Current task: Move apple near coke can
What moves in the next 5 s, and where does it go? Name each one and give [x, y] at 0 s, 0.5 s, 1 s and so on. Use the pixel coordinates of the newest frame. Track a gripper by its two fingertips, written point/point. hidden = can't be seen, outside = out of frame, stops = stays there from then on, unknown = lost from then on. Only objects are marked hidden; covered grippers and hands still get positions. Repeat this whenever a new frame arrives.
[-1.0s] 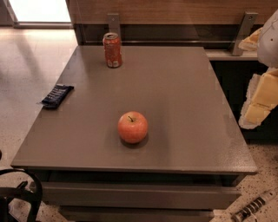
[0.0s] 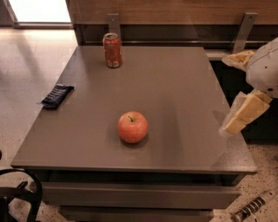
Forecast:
red apple: [132, 127] [132, 127] [132, 127] [132, 127] [132, 127] [132, 128] [130, 129] [128, 130] [126, 130] [139, 116] [162, 88]
robot gripper: [222, 133]/[223, 60] [205, 139]/[206, 71] [188, 145]/[189, 82] [169, 150]/[173, 87] [150, 154]/[156, 92] [132, 154]/[139, 98] [117, 144]/[121, 109] [114, 141]/[118, 112] [112, 140]/[115, 113] [125, 124]/[128, 99] [149, 94]/[151, 71]

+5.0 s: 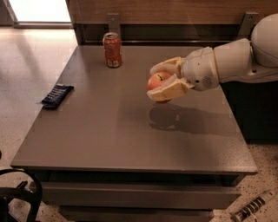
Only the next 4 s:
red apple: [162, 88] [170, 62] [169, 43] [163, 43] [157, 48] [149, 54] [142, 60] stops
robot gripper: [149, 94]/[151, 71] [157, 64]/[162, 46] [155, 42]/[165, 28] [150, 42]/[160, 28] [143, 46]/[154, 32] [137, 54]/[146, 39] [130, 61]/[139, 46] stops

